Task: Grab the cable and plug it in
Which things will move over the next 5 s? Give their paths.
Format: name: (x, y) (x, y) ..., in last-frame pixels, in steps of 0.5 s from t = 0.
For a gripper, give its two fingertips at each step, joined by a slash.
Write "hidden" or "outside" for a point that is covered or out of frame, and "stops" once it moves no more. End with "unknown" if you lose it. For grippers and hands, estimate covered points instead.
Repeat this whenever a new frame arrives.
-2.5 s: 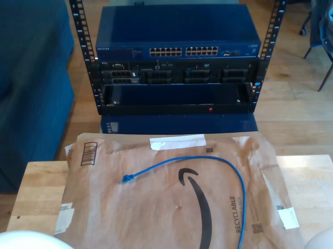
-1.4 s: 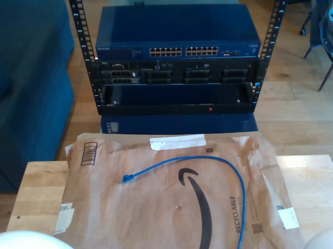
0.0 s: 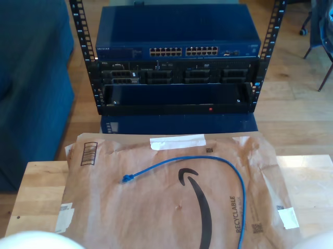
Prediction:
blue ethernet cable: (221, 159) (221, 159) (221, 159) (221, 159) (221, 159) (221, 159) (221, 159) (221, 159) (229, 160) (271, 175) (276, 181)
robot's left gripper: outside outside outside outside (3, 243)/(12, 211) (45, 228)/(50, 201) (45, 228)/(50, 201) (46, 230)/(51, 203) (53, 224)/(58, 197) (123, 176)/(125, 149) (154, 155)/(159, 127)
robot's right gripper: outside outside outside (199, 148)/(208, 173) (146, 153)/(153, 176) (137, 165)/(144, 187) (134, 165)/(139, 182) (136, 170)/(138, 178) (144, 166)/(145, 169) (213, 150)/(213, 153) (218, 150)/(218, 152)

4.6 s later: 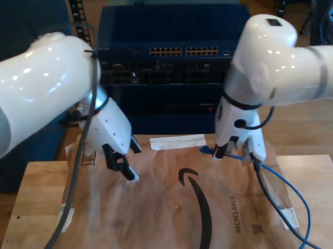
blue ethernet cable: (281, 178) (273, 179) (263, 174) (260, 172) (258, 169) (254, 167) (251, 167) (249, 166) (247, 166) (245, 166) (240, 167)
robot's left gripper: (134, 176)/(136, 150) (162, 150)/(166, 122) (187, 143)/(192, 115) (180, 133)/(182, 108) (181, 127)/(183, 105) (175, 116)/(177, 98) (175, 116)/(177, 102) (176, 114)/(178, 104) (178, 114)/(178, 108) (178, 114)/(178, 111) (182, 117)/(182, 114)
robot's right gripper: (219, 152)/(219, 155) (216, 147)/(216, 149) (208, 133)/(208, 135) (209, 127)/(209, 130) (208, 122)/(208, 125) (203, 120)/(203, 123) (201, 122)/(201, 125) (199, 119)/(199, 122) (197, 118)/(197, 121) (195, 119)/(195, 123) (196, 87)/(201, 124)

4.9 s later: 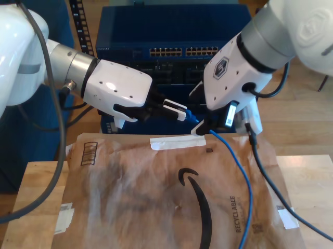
blue ethernet cable: (240, 167) (237, 167) (239, 163) (241, 159) (243, 155) (248, 152) (250, 151) (251, 151) (255, 151) stops
robot's left gripper: (180, 115)/(181, 112) (173, 119)/(173, 118) (163, 102)/(164, 102) (155, 98)/(157, 98) (154, 100)/(156, 99) (152, 94)/(155, 93) (150, 88)/(153, 87) (150, 88)/(153, 87) (149, 82)/(152, 82) stops
robot's right gripper: (196, 96)/(198, 130) (199, 63)/(203, 104) (180, 55)/(185, 102) (177, 67)/(183, 117) (170, 65)/(176, 115) (163, 65)/(169, 116) (165, 67)/(170, 115) (173, 60)/(174, 98) (173, 62)/(174, 98) (170, 70)/(171, 95) (169, 69)/(170, 95)

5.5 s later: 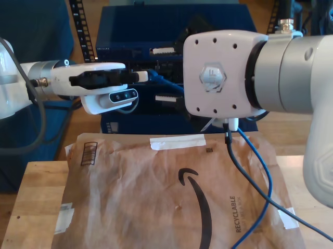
blue ethernet cable: (255, 151) (259, 151) (263, 152) (270, 150) (280, 147) (277, 145) (284, 149) (302, 157) (318, 162) (328, 170) (330, 174)
robot's left gripper: (145, 80)/(149, 79) (142, 76)/(146, 75) (143, 76)/(147, 76) (143, 76)/(147, 76) (144, 76)/(148, 76) (126, 77)/(155, 72) (111, 81)/(128, 76) (71, 132)/(78, 121) (7, 175)/(18, 155) outside outside
robot's right gripper: (162, 54)/(164, 94) (162, 55)/(164, 88) (161, 62)/(162, 82) (161, 64)/(162, 80) (160, 67)/(161, 77) (160, 67)/(160, 74) (179, 63)/(179, 69) (204, 65)/(204, 71) (232, 70)/(231, 75) (241, 79)/(240, 84) (243, 86)/(242, 91)

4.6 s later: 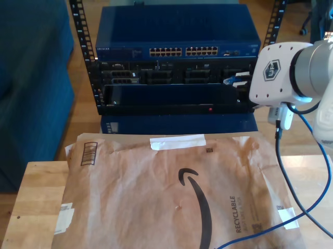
blue ethernet cable: (329, 171) (331, 175) (332, 178) (332, 181) (332, 186) (332, 187) (330, 177) (327, 166) (317, 159) (304, 153) (289, 148)
robot's right gripper: (242, 79)/(241, 84) (243, 88)/(242, 93) (243, 92)/(242, 96) (244, 95)/(243, 99) (243, 101)/(242, 106) (243, 100)/(242, 105) (244, 98)/(243, 102) (251, 86)/(249, 90) (250, 83)/(249, 88) (227, 77)/(227, 82) (203, 74)/(202, 78)

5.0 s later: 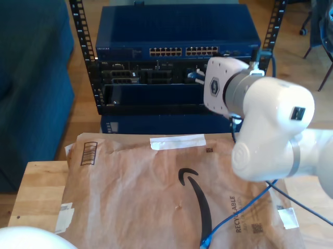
blue ethernet cable: (289, 148) (282, 164) (281, 168) (281, 167) (281, 166) (275, 157) (268, 148) (258, 139) (259, 132) (261, 133) (262, 134)
robot's right gripper: (203, 74)/(202, 78) (201, 92)/(201, 96) (195, 103)/(195, 107) (197, 99)/(197, 103) (208, 95)/(208, 99) (209, 94)/(209, 98) (209, 79)/(208, 82) (195, 72)/(195, 75) (200, 70)/(199, 73) (195, 69)/(195, 72) (213, 63)/(213, 65)

